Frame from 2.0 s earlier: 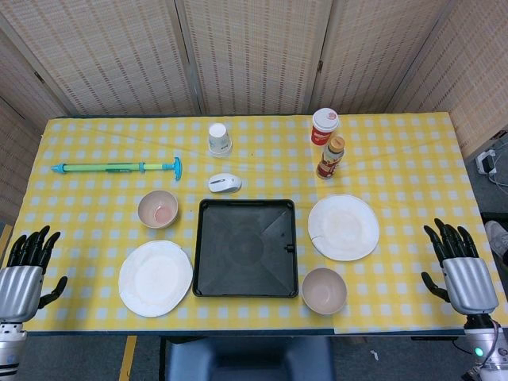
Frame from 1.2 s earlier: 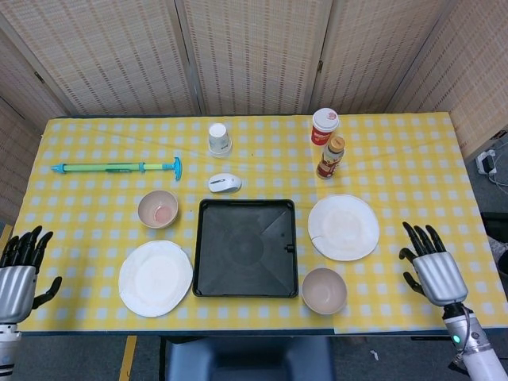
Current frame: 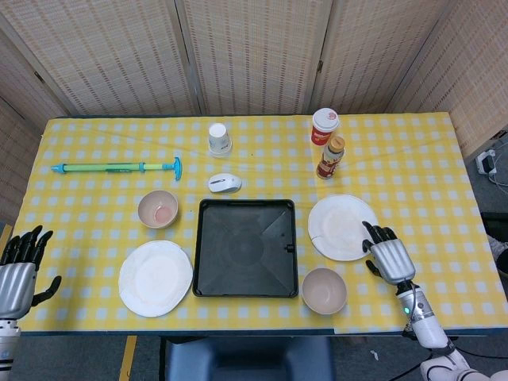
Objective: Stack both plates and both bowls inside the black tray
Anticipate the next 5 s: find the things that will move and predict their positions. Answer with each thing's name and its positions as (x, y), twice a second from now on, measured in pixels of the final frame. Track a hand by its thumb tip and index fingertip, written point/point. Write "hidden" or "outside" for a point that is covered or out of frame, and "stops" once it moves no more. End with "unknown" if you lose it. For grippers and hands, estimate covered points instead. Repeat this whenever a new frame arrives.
white plate with crack: (344, 228) (344, 228) (340, 223) (323, 217) (276, 226) (245, 240) (241, 244) stops
left robot hand: (60, 277)/(52, 232) (58, 276)/(50, 231) (58, 275)/(50, 230) (60, 275)/(51, 230) (56, 276)/(46, 230) (53, 276)/(43, 230) (53, 278)/(42, 231) (59, 280)/(49, 233) (75, 291)/(70, 243) (104, 310)/(107, 277) (119, 314)/(120, 299)
right robot hand: (367, 262)/(365, 251) (360, 259)/(358, 248) (358, 252)/(356, 244) (348, 246)/(346, 238) (302, 249)/(299, 241) (270, 259)/(264, 248) (266, 267)/(247, 233) (275, 273)/(256, 229) (341, 273)/(331, 225) (377, 287)/(372, 237) (378, 289)/(373, 240)

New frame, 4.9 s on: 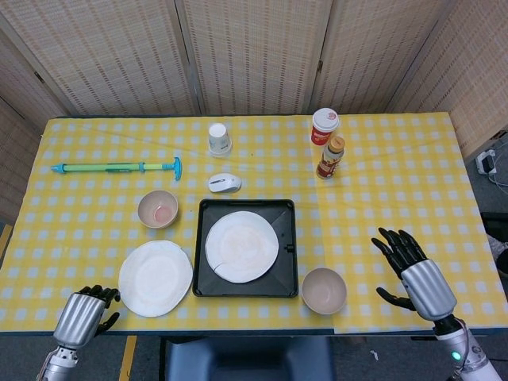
white plate: (156, 279) (156, 279) (156, 279) (156, 279) (158, 274) (159, 270) (150, 264) (146, 257) (172, 252) (210, 247) (229, 237)
left robot hand: (118, 314)/(118, 299) (126, 317)/(129, 299) (134, 319)/(137, 302) (139, 316)/(142, 301) (145, 310)/(146, 302) (149, 306)/(150, 301) (136, 294)/(136, 289) (131, 283)/(130, 279) (157, 279)/(156, 274) (198, 268)/(197, 262) (216, 257)/(216, 252)
right robot hand: (378, 289)/(373, 240) (376, 290)/(371, 240) (377, 289)/(371, 239) (377, 288)/(371, 238) (378, 288)/(373, 237) (378, 288)/(372, 238) (378, 289)/(370, 239) (377, 290)/(370, 240) (381, 291)/(376, 239) (387, 289)/(386, 237) (402, 287)/(410, 230)

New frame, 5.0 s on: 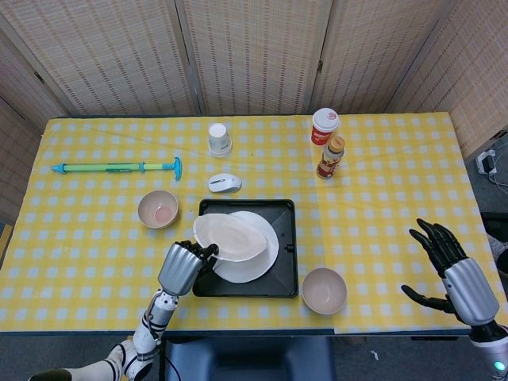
white plate: (229, 237) (239, 231) (240, 237) (237, 248) stops
beige bowl: (324, 291) (324, 291) (324, 291) (324, 291) (324, 291) (324, 291) (324, 291) (324, 291) (322, 276) (307, 254) (273, 237)
left robot hand: (216, 257)/(216, 252) (225, 251)/(226, 245) (225, 260)/(231, 252) (208, 286)/(226, 241) (194, 275)/(199, 229) (107, 273)/(100, 227) (76, 276)/(64, 228) (70, 276)/(55, 228) stops
right robot hand: (402, 287)/(410, 230) (410, 283)/(421, 227) (410, 286)/(420, 229) (410, 291)/(418, 233) (403, 294)/(406, 237) (381, 310)/(373, 282) (357, 311)/(350, 299) (345, 309)/(339, 300) (339, 294)/(335, 289) (323, 273)/(320, 269) (289, 254)/(286, 249)

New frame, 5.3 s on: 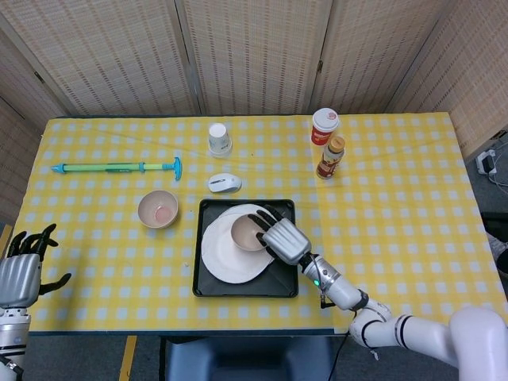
beige bowl: (252, 233) (241, 234) stops
beige bowl with pink bottom: (158, 210) (158, 210) (158, 210) (158, 210) (158, 210) (157, 211) (157, 211) (158, 210) (160, 209) (170, 208) (183, 210)
left robot hand: (70, 275)/(55, 225) (70, 275)/(55, 225) (75, 277)/(63, 227) (106, 275)/(108, 233) (138, 249)/(141, 228) (152, 234)/(153, 221) (156, 232)/(157, 221) (158, 233)/(160, 222) (157, 230)/(158, 221) (160, 225)/(160, 220) (171, 230)/(172, 226)
right robot hand: (267, 248)/(263, 243) (259, 252)/(252, 244) (279, 256)/(257, 224) (376, 276)/(369, 234) (394, 281)/(390, 236) (398, 277)/(395, 232) (398, 275)/(396, 231) (399, 274)/(396, 230) (399, 274)/(397, 229) (398, 274)/(395, 229) (398, 279)/(393, 235)

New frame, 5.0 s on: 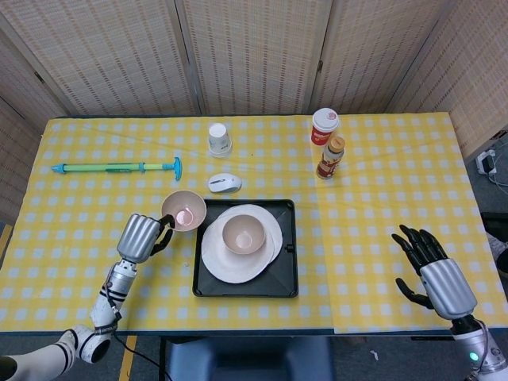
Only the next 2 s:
beige bowl with pink bottom: (183, 210) (201, 210) (228, 217) (238, 228) (241, 233)
left robot hand: (171, 230)/(172, 226) (191, 232)/(191, 228) (215, 237)/(217, 233) (224, 246)/(226, 242) (227, 251)/(233, 236)

